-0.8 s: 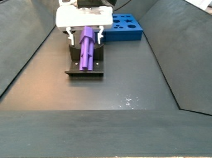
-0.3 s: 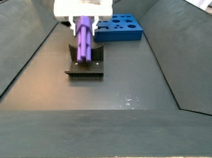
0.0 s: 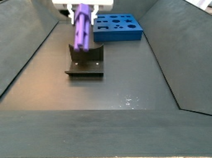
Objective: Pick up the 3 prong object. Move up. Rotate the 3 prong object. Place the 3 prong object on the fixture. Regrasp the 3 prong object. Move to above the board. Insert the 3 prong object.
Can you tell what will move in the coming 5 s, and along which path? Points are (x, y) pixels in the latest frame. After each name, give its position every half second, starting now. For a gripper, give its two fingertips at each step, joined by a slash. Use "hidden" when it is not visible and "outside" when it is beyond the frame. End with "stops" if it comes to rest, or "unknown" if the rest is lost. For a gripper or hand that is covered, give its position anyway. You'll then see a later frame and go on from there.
purple three-prong object: (82, 27) (80, 9) (77, 2) hidden hidden hidden hidden hidden (116, 1) (115, 1) (119, 3)
gripper: (79, 27)/(89, 27) (76, 7)/(88, 7) outside outside outside outside outside outside outside outside outside

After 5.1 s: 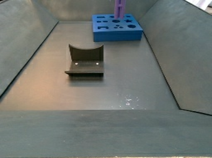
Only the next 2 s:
purple three-prong object: (120, 3) (119, 8) (120, 10) (121, 12) (122, 14)
gripper: outside outside/(126, 1) (120, 0)/(126, 3) (121, 1)/(127, 3) (120, 9)/(125, 11)

